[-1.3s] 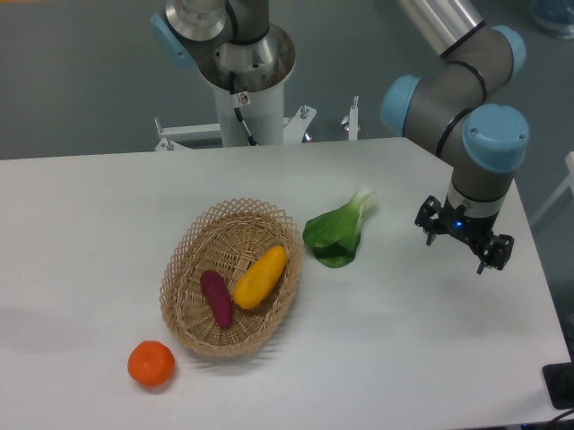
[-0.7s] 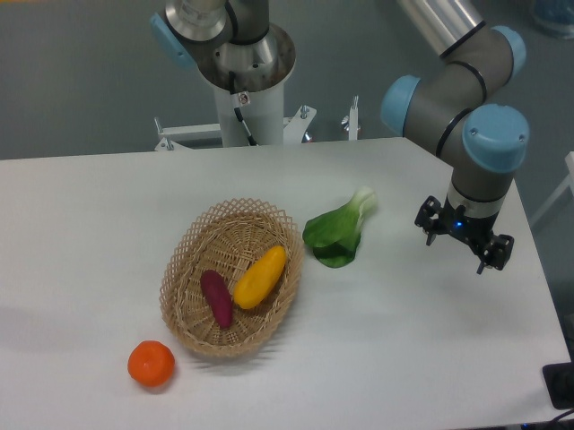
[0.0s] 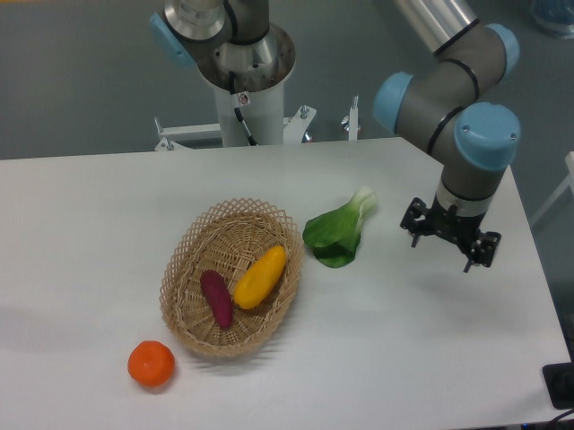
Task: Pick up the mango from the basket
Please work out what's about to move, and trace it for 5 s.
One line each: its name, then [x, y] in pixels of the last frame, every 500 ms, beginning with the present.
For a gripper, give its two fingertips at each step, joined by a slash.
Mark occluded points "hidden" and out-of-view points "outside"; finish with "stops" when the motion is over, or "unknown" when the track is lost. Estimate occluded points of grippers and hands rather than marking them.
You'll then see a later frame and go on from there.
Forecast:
yellow mango: [260, 278] [260, 278] [260, 278] [260, 278] [260, 278] [259, 278] [257, 278] [255, 279] [294, 279] [333, 279] [372, 279]
gripper: [468, 266]/[420, 244] [402, 276]/[355, 252] [345, 292]/[299, 267] [292, 285]/[250, 258] [279, 286]/[239, 259] [276, 289]/[237, 263] [274, 292]/[235, 265] [262, 288]/[244, 276] [268, 287]/[250, 276] [310, 296]/[289, 285] [378, 285]/[356, 276]

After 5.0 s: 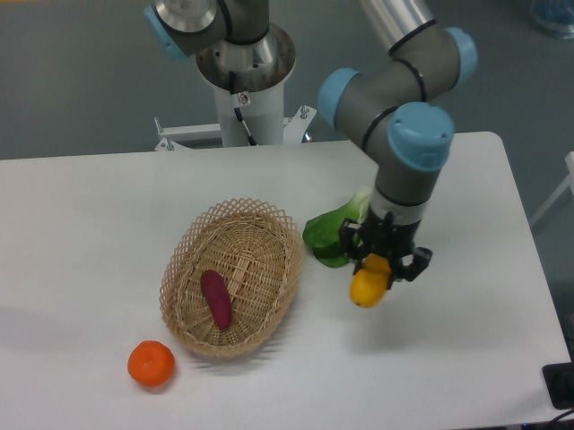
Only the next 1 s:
yellow mango: [372, 279] [414, 262] [435, 258]
gripper: [378, 285]/[356, 276] [430, 266]/[407, 257] [450, 261]/[426, 252]

